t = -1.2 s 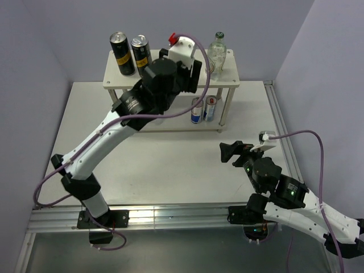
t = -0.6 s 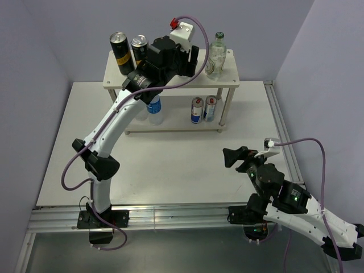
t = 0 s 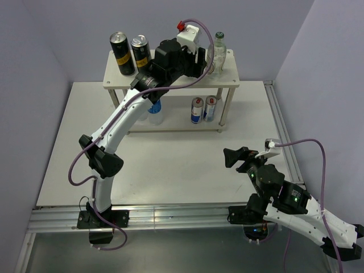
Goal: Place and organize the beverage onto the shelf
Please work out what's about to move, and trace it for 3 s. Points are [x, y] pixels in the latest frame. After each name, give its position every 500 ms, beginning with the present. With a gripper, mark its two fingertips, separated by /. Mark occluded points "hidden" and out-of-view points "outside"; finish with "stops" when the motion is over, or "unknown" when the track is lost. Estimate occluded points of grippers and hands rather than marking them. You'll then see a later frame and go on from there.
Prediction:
robot's left gripper: [191, 58]/[206, 64] [191, 57]/[207, 63] [186, 54]/[208, 62] [184, 66]/[206, 77] [158, 134]/[158, 134] [119, 130]/[144, 132] [118, 131]/[143, 134]
robot's right gripper: [225, 149]/[242, 151] [225, 149]/[242, 151] [226, 148]/[243, 151] [226, 148]/[243, 151] [223, 149]/[241, 151] [244, 134]/[261, 136] [246, 134]/[264, 134]

